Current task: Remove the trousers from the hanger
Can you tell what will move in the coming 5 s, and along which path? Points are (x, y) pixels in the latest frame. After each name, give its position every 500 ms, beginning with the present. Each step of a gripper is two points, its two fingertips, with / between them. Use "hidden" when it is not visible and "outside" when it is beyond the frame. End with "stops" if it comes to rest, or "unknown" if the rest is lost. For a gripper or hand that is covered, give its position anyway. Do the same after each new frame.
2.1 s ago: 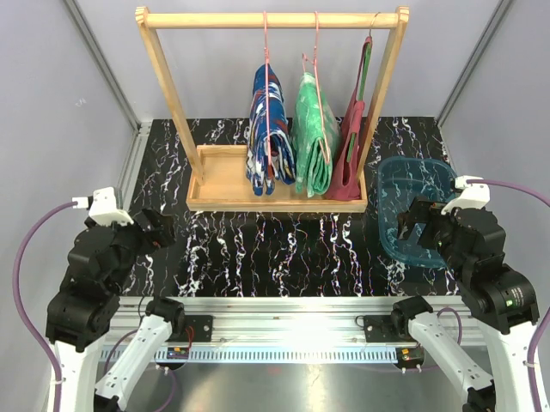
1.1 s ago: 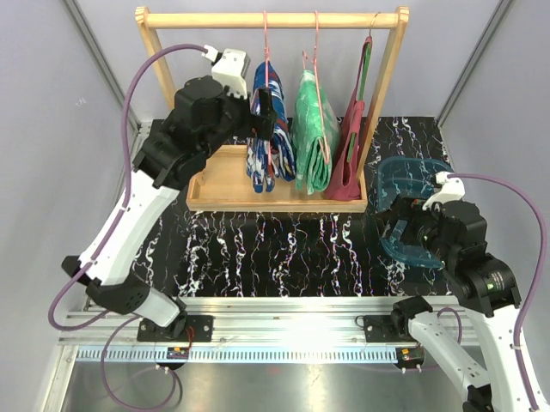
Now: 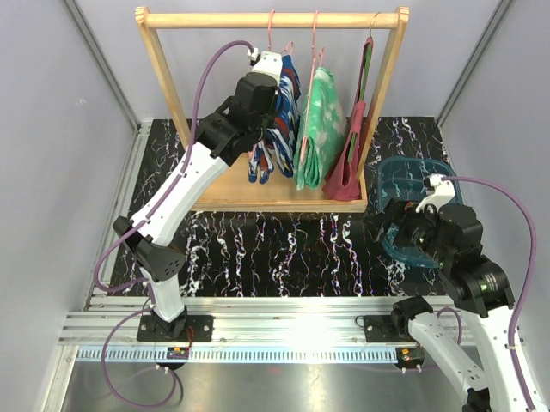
blue patterned trousers: (276, 124) (257, 130) (225, 138) (202, 169) (232, 172) (219, 175) (233, 170) (242, 162) (269, 140) (375, 123) (452, 161)
green tie-dye trousers: (319, 130) (316, 132) (312, 133) (310, 132) (306, 127) (310, 133) (307, 129) (308, 129) (311, 131) hidden (308, 132)
pink wire hanger: (268, 93) (246, 97) (207, 105) (190, 130) (203, 137) (203, 136) (208, 142) (203, 155) (196, 177) (193, 194) (182, 197)
robot's left gripper: (261, 107)/(261, 107) (257, 96)/(257, 96) (223, 103)/(223, 103) (212, 145)/(212, 145) (223, 151)/(223, 151) (230, 150)/(230, 150) (233, 153)/(233, 153) (215, 185)/(215, 185) (209, 208)/(209, 208) (195, 221)/(195, 221) (187, 224)/(187, 224)
robot's right gripper: (364, 218)/(393, 219) (367, 194)/(397, 193) (353, 130)/(384, 121) (246, 195)/(275, 168) (228, 191)/(261, 168) (220, 182)/(247, 163) (228, 167)/(231, 165) (244, 148)/(247, 146) (272, 85)/(276, 83) (431, 31)/(437, 30) (503, 100)/(509, 100)

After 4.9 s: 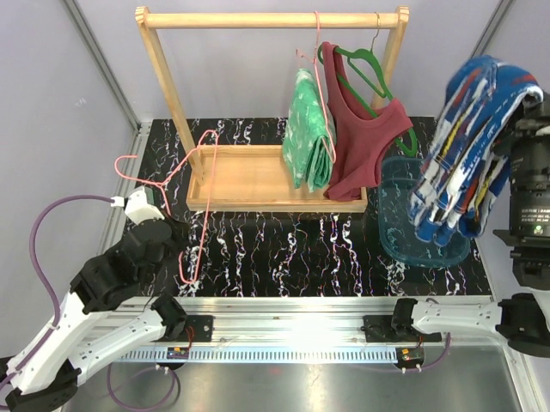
blue patterned trousers: (471, 148) (399, 198) (463, 220) (431, 210) (422, 208) (438, 202) (470, 206) (449, 214) (425, 211) stops
pink wire hanger: (180, 197) (184, 197) (192, 197) (203, 201) (206, 203) (207, 204) (210, 205) (214, 208) (213, 211) (213, 212) (211, 203)
robot's left gripper: (187, 224)/(187, 224) (189, 224)/(189, 224) (194, 223)/(194, 223) (207, 224)/(207, 224) (207, 227)/(207, 227) (207, 229)/(207, 229) (208, 228)/(208, 228) (214, 233)/(214, 233) (207, 234)/(207, 234) stops
robot's right gripper: (515, 78)/(521, 78) (443, 151)/(448, 151) (478, 178)/(481, 179) (451, 167)/(453, 167) (421, 164)/(423, 164) (454, 161)/(457, 162) (508, 167)/(511, 169) (448, 178)/(451, 178) (424, 175)/(426, 175) (415, 175)/(423, 172) (413, 161)/(441, 169)

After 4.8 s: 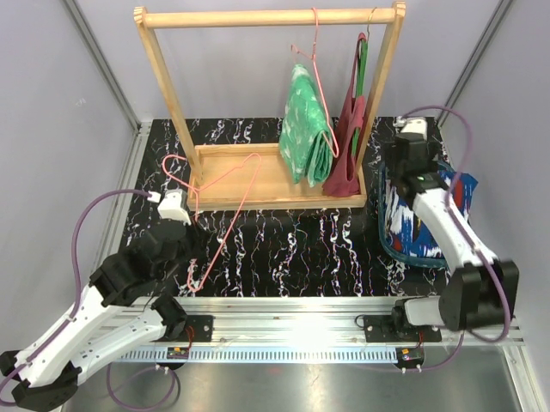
pink wire hanger: (213, 211) (207, 190) (204, 167) (202, 120) (197, 81) (197, 84) (198, 84) (199, 83) stops
pink wire hanger: (315, 88) (315, 88) (315, 88) (315, 88) (315, 88) (315, 88) (315, 88) (315, 88) (314, 88) (309, 88) (291, 86)
robot's left gripper: (209, 234)/(209, 234) (206, 221)/(206, 221) (197, 193)/(197, 193) (193, 156)/(193, 156) (192, 101)/(192, 101) (193, 106)/(197, 106) (188, 123)/(227, 119) (236, 137)/(275, 137) (299, 112)/(337, 110) (294, 105)/(304, 105) (292, 104)/(292, 104)
robot's right gripper: (399, 168)/(428, 168) (405, 177)/(431, 190) (398, 188)/(422, 201) (415, 161)/(445, 176) (386, 186)/(411, 194) (381, 193)/(405, 194) (383, 193)/(407, 196) (380, 194)/(402, 197) (377, 200)/(396, 201) (375, 205)/(395, 204) (373, 208)/(395, 203)

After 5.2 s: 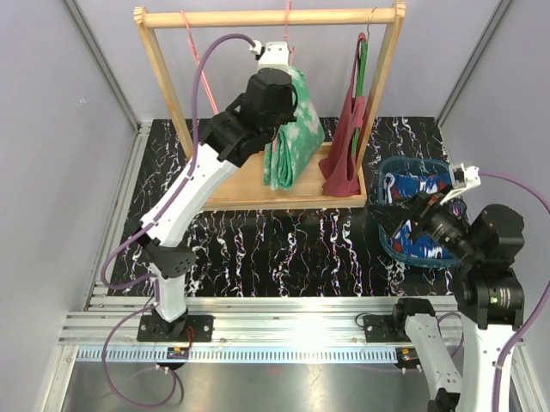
green tie-dye trousers: (292, 130) (286, 119) (285, 148) (278, 164) (269, 166) (267, 166) (269, 166) (276, 161) (280, 157) (278, 151) (281, 152)
pink wire hanger: (284, 86) (273, 77) (264, 111) (257, 129) (251, 131) (249, 131) (244, 131) (254, 137) (257, 139) (254, 138) (242, 141)
robot's left gripper: (282, 100)/(282, 100) (274, 93)/(274, 93) (263, 130)/(263, 130) (269, 150)/(269, 150) (266, 149)/(266, 149) (265, 147)/(265, 147) (262, 147)/(262, 147) (269, 154)/(269, 154) (273, 157)/(273, 157) (268, 157)/(268, 157) (253, 160)/(253, 160)
robot's right gripper: (370, 205)/(393, 199) (345, 194)/(373, 184) (315, 195)/(344, 178) (266, 219)/(296, 195) (269, 199)/(302, 182) (258, 201)/(290, 183) (258, 187)/(292, 171) (264, 177)/(293, 156) (268, 168)/(285, 153) (261, 156)/(276, 142) (269, 147)/(269, 146)

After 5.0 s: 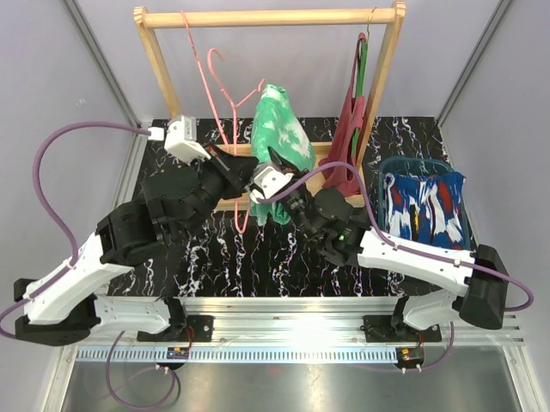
green tie-dye trousers: (281, 152) (278, 149) (312, 114) (391, 105) (435, 151) (451, 199) (461, 206) (482, 204) (455, 203) (434, 199) (427, 202)
pink wire hanger: (205, 84) (199, 84) (204, 84) (201, 84) (197, 83) stops
pink wire hanger: (242, 140) (242, 154) (252, 188) (252, 197) (252, 199) (255, 200) (257, 200) (257, 203) (263, 206) (260, 206) (254, 195)
robot's left gripper: (256, 159)/(256, 159) (255, 183)/(255, 183) (257, 211)/(257, 211) (255, 221)/(255, 221) (252, 223)/(252, 223) (253, 224)/(253, 224) (254, 226)/(254, 226) (254, 227)/(254, 227) (257, 232)/(257, 232) (251, 232)/(251, 232) (248, 221)/(248, 221)
robot's right gripper: (268, 147)/(269, 147) (294, 110)/(294, 109) (341, 44)/(342, 44) (459, 2)/(460, 1) (485, 83)/(487, 83) (473, 164)/(474, 164) (485, 167)/(485, 167) (507, 161)/(508, 161) (456, 172)/(457, 172) (408, 177)/(408, 176) (389, 167)/(419, 162)

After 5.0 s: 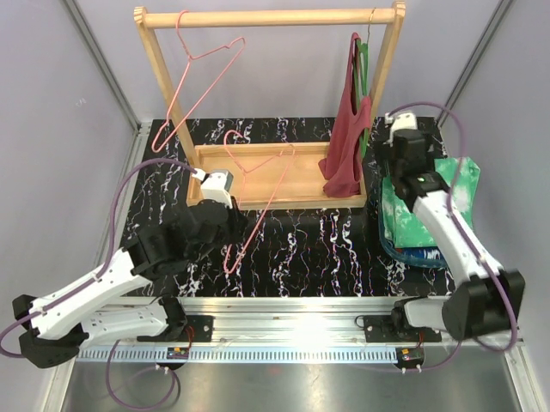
pink wire hanger: (253, 194) (252, 155) (252, 122) (244, 81) (228, 79) (222, 87) (222, 89) (220, 87) (216, 84) (219, 82) (223, 84)
robot's left gripper: (247, 220)/(247, 220) (247, 182)/(247, 182) (246, 153)/(246, 153) (241, 108)/(241, 108) (225, 102)/(225, 102) (225, 118)/(225, 118) (226, 119)/(226, 119) (225, 123)/(233, 123) (196, 150)/(232, 147) (171, 212)/(204, 209) (149, 228)/(184, 225)
robot's right gripper: (390, 163)/(422, 158) (403, 166)/(433, 175) (395, 184)/(421, 196) (412, 155)/(445, 166) (381, 188)/(408, 191) (385, 197)/(415, 199) (385, 198)/(415, 199) (385, 198)/(415, 200) (389, 198)/(421, 199) (395, 206)/(430, 207) (397, 224)/(433, 223)

